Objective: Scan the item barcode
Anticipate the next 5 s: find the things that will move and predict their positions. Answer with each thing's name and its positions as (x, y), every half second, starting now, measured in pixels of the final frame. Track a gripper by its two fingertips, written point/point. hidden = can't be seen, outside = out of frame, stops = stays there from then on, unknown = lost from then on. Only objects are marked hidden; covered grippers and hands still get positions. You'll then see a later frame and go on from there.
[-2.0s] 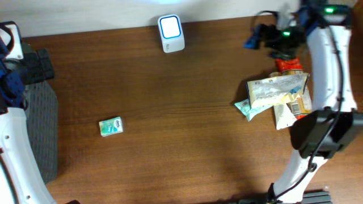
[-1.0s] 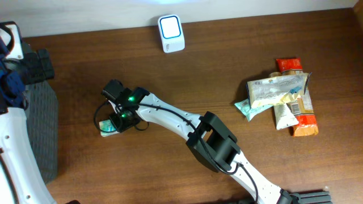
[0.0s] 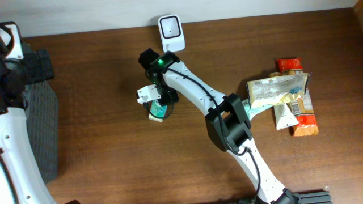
small teal tissue pack: (158, 111) (161, 110) (166, 108) (165, 106) (161, 104) (154, 83) (172, 61) hidden hidden hidden hidden
right gripper: (162, 106)/(156, 105) (152, 107)/(145, 106) (171, 107)/(164, 106) (175, 100)/(171, 96) (169, 106)/(166, 100) (162, 90)/(161, 86) (180, 69)/(179, 66) (173, 37)/(170, 34) (171, 29)/(168, 28) (172, 33)/(168, 32) (182, 50)/(177, 48)

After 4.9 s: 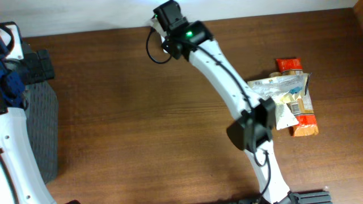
small teal tissue pack: hidden (222, 88) (230, 105) stops
left gripper: (0, 73)/(48, 63) (0, 73)/(48, 63) (0, 73)/(48, 63) (0, 73)/(48, 63) (0, 73)/(48, 63) (0, 73)/(48, 64) (0, 74)/(49, 65) (0, 74)/(49, 65) (11, 83)/(59, 75) (37, 106)/(86, 100) (66, 125)/(105, 121)
right gripper: (172, 41)/(168, 39) (221, 85)/(216, 86) (243, 100)/(237, 90) (253, 101)/(248, 74) (270, 116)/(261, 88) (237, 138)/(265, 116) (236, 132)/(264, 114) (240, 124)/(271, 114) (243, 120)/(275, 114) stops

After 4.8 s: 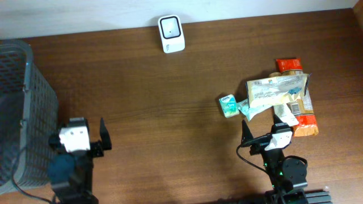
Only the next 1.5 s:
left gripper: (61, 122)/(102, 118) (72, 129)/(111, 126) (81, 135)/(117, 133) (81, 135)/(117, 133)

